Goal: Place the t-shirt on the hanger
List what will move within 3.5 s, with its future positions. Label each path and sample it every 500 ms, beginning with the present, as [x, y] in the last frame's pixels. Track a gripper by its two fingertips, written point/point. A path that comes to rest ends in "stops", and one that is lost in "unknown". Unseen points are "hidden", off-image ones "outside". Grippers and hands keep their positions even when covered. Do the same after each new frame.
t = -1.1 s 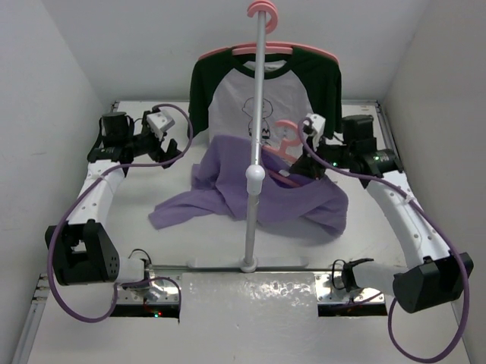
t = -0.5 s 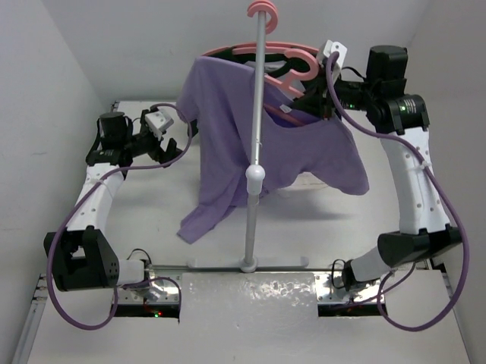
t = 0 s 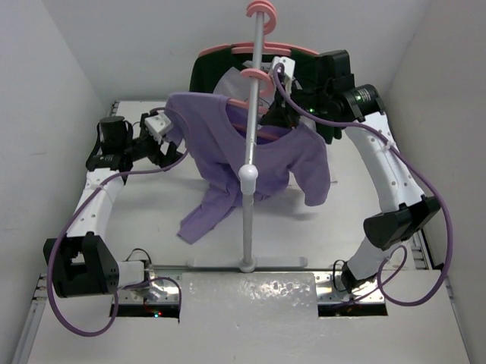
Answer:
purple t-shirt: [247, 155] [248, 157] [248, 158] [247, 162] [250, 162] stops
robot's left gripper: [167, 135]/[184, 155] [161, 131]/[181, 151] [167, 60]/[184, 91] [195, 118]/[195, 120] [194, 137]/[195, 139] [175, 129]/[181, 137] [148, 173]/[157, 175] [129, 192]/[140, 190]
robot's right gripper: [261, 122]/[261, 121] [273, 145]/[285, 118] [300, 160]/[319, 134] [306, 146]/[320, 135] [302, 130]/[325, 114] [330, 136]/[358, 123] [335, 198]/[361, 207] [336, 198]/[360, 209]

